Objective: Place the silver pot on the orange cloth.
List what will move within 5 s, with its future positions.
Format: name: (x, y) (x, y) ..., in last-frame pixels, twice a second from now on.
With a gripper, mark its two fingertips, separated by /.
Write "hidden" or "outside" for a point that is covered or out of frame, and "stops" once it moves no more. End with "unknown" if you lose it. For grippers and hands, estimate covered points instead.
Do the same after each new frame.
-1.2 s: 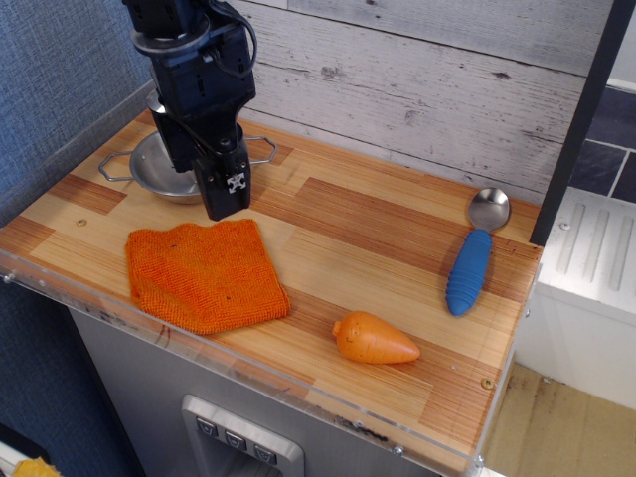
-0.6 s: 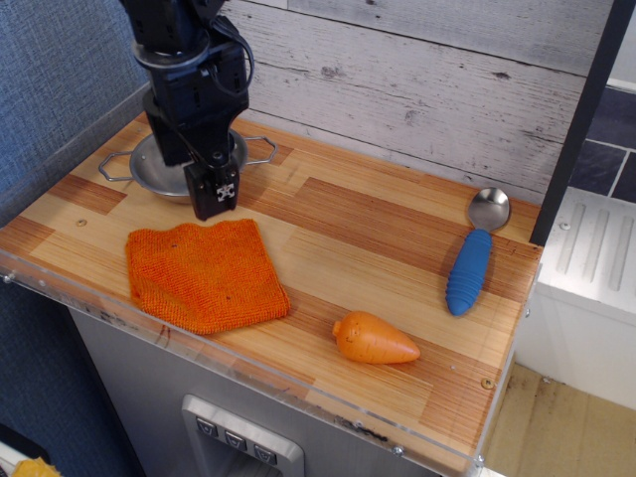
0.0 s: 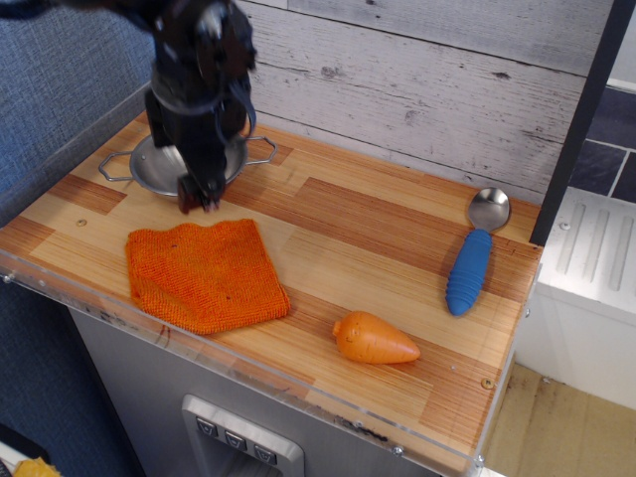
silver pot: (188, 165) (188, 165) (188, 165) (181, 162) (176, 146) (174, 118) (171, 127) (169, 195) (176, 225) (178, 231) (181, 236)
orange cloth: (205, 275) (205, 274) (207, 267) (206, 262) stops
black robot gripper: (189, 211)/(162, 147) (185, 231)/(162, 173) (187, 221)/(169, 171) (183, 211)/(177, 192) (180, 195)/(177, 181) (177, 170)/(174, 156) (170, 184)/(167, 168) (160, 254)/(158, 238) (165, 286)/(162, 262) (169, 303)/(162, 259) (172, 320)/(162, 255)

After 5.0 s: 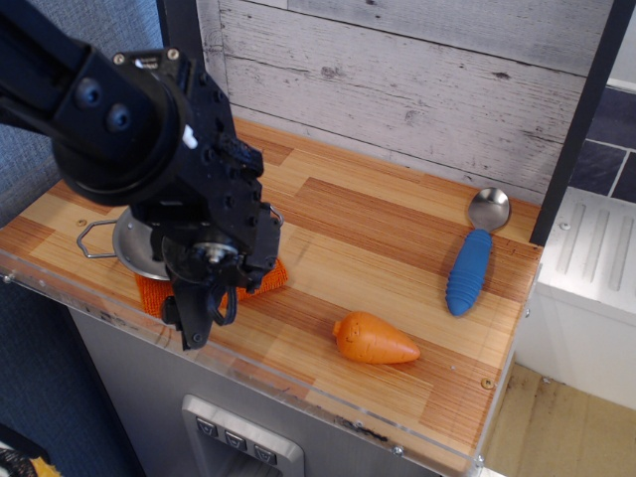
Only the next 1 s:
black robot gripper: (172, 320)/(162, 255) (173, 319)/(163, 248) (176, 256)/(165, 197)

